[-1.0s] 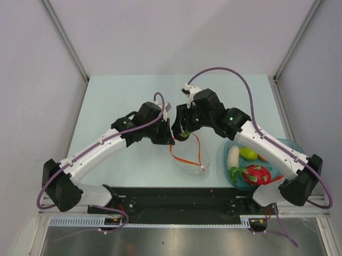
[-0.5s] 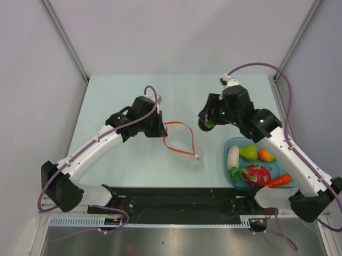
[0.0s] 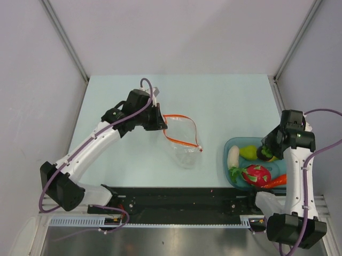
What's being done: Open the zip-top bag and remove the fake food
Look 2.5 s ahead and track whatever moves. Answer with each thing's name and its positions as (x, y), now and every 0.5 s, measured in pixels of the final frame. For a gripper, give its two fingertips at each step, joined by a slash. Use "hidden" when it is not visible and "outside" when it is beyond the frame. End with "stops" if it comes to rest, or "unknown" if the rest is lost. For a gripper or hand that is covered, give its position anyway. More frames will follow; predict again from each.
clear zip-top bag with orange zipper: (182, 141) (180, 141) (177, 142) (148, 121) (139, 113) (139, 113)
dark purple fake mangosteen with green top: (265, 153) (274, 164) (286, 168) hidden hidden hidden
robot's left gripper: (166, 127)/(166, 127) (165, 127)/(165, 127) (163, 128)/(163, 128) (142, 102)/(142, 102) (143, 99)/(161, 103) (155, 110)/(172, 111)
robot's right gripper: (266, 145)/(274, 153) (277, 150)/(291, 163) (270, 143)/(286, 158) (241, 139)/(260, 148) (232, 141)/(252, 147) (203, 136)/(221, 139)

